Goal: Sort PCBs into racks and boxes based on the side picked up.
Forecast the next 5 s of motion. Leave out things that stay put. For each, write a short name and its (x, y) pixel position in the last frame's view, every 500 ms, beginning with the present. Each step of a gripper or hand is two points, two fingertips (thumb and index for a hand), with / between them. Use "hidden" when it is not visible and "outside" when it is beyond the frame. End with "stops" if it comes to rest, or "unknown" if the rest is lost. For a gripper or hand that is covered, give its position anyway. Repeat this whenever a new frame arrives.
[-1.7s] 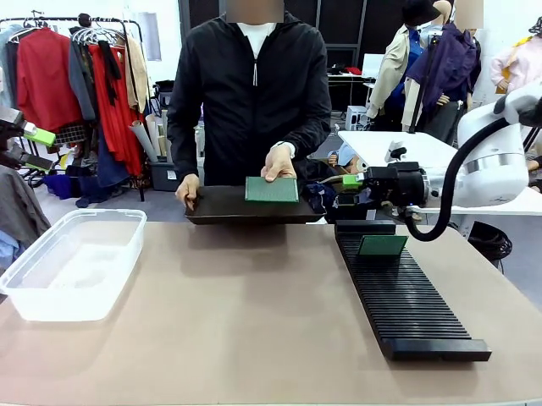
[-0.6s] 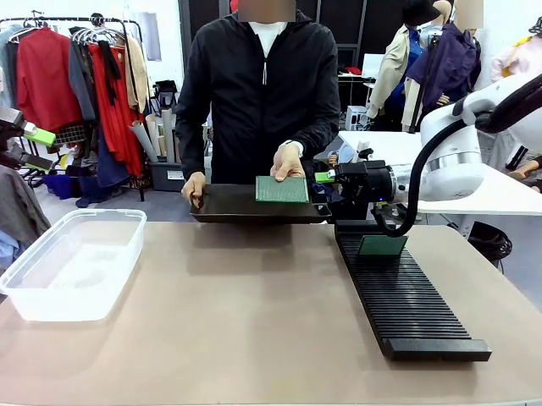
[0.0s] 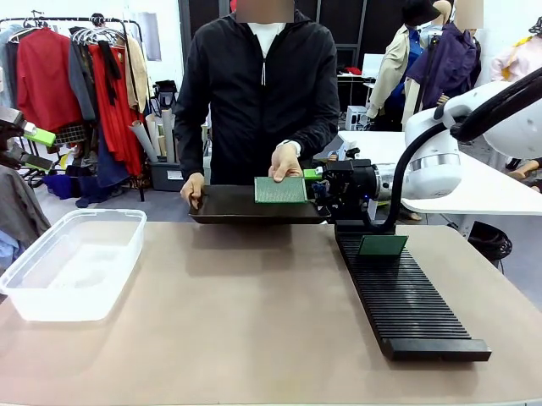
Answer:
green circuit board: (280, 189) (279, 189) (277, 189) (275, 188) (274, 186) (274, 186) (274, 186) (274, 186) (274, 186) (298, 175) (335, 167)
black tray: (257, 205) (257, 204) (256, 204) (255, 204) (254, 205) (254, 204) (253, 204) (252, 205) (251, 205) (247, 208) (245, 207)
hand on the left: (196, 197)/(191, 205) (195, 196)/(190, 204) (194, 196)/(188, 204) (193, 195)/(188, 204) (192, 195)/(187, 204) (192, 195)/(187, 203) (192, 195)/(187, 203) (191, 195)/(185, 204) (189, 197)/(184, 206) (185, 200)/(179, 207) (183, 199)/(176, 207)
hand on the right: (277, 180)/(271, 178) (276, 179)/(270, 177) (274, 179)/(268, 177) (273, 178)/(267, 176) (271, 176)/(265, 174) (271, 176)/(265, 174) (271, 176)/(265, 174) (271, 176)/(265, 174) (283, 170)/(296, 177) (301, 189)/(308, 197) (309, 195)/(313, 203)
robot's right gripper: (299, 196)/(304, 173) (294, 193)/(298, 171) (290, 192)/(293, 173) (287, 189)/(289, 180) (284, 187)/(284, 186) (283, 187)/(283, 186) (283, 187)/(283, 187) (283, 187)/(283, 187) (283, 187)/(283, 187) (296, 183)/(296, 182) (348, 169)/(348, 168)

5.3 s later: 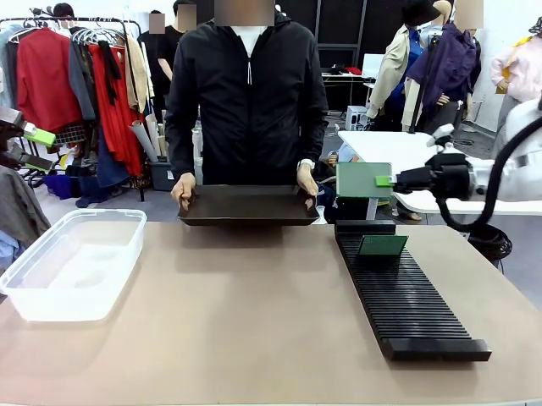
green circuit board: (364, 180) (392, 202) (401, 232) (406, 254) (408, 261) (407, 263) (406, 264) (406, 265) (406, 265) (403, 268) (401, 269)
black tray: (248, 206) (259, 206) (263, 207) (264, 207) (262, 207) stops
hand on the left: (186, 198)/(180, 206) (197, 198)/(191, 206) (201, 197)/(195, 206) (201, 197)/(195, 206) (200, 197)/(193, 206) stops
hand on the right: (311, 193)/(316, 201) (322, 194)/(326, 202) (327, 196)/(332, 203) (329, 197)/(333, 204) (328, 197)/(332, 204) (327, 196)/(331, 203) stops
robot's right gripper: (375, 181)/(375, 181) (407, 204)/(407, 203) (414, 233)/(414, 233) (417, 259)/(417, 259) (418, 264)/(419, 264) (417, 265)/(418, 265) (417, 266)/(418, 266) (417, 266)/(417, 266) (416, 267)/(417, 267) (413, 270)/(414, 270) (412, 273)/(412, 274)

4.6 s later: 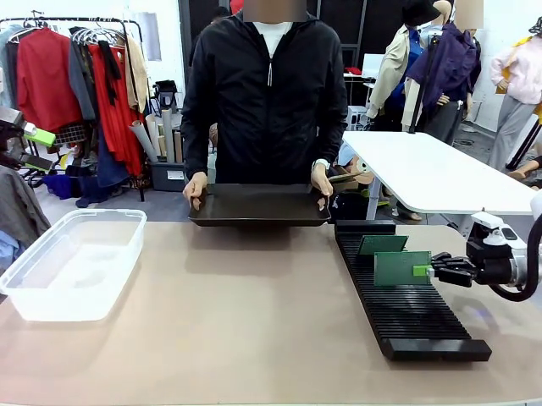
robot's right gripper: (413, 270)/(413, 271) (412, 274)/(412, 275) (411, 275)/(411, 275) (409, 275)/(410, 275) (409, 276)/(409, 277) (411, 277)/(411, 278) (412, 278)/(413, 279) (411, 274)/(418, 284) (415, 261)/(429, 277) stops

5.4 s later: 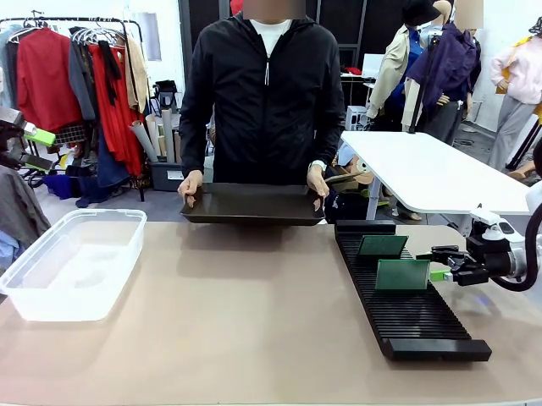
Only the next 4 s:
robot's right gripper: (417, 261)/(430, 275) (417, 260)/(431, 274) (423, 223)/(438, 231) (422, 219)/(437, 216) (427, 205)/(439, 185) (421, 181)/(436, 151) stops

